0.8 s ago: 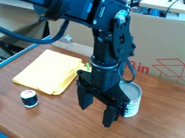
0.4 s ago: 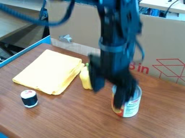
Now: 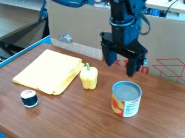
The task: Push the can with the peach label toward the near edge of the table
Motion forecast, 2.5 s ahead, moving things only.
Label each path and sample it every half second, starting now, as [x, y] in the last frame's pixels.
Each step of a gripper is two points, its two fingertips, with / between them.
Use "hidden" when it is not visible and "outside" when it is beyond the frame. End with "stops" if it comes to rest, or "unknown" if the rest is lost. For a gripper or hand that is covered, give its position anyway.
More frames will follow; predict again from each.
peach can: [126, 99] [126, 99] [122, 102] [113, 111] [109, 123] [108, 134]
robot gripper: [111, 65]/[130, 76] [119, 70]/[136, 80] [120, 80]/[137, 89] [111, 97]/[129, 107] [108, 111]/[127, 122] [106, 121]/[127, 133]

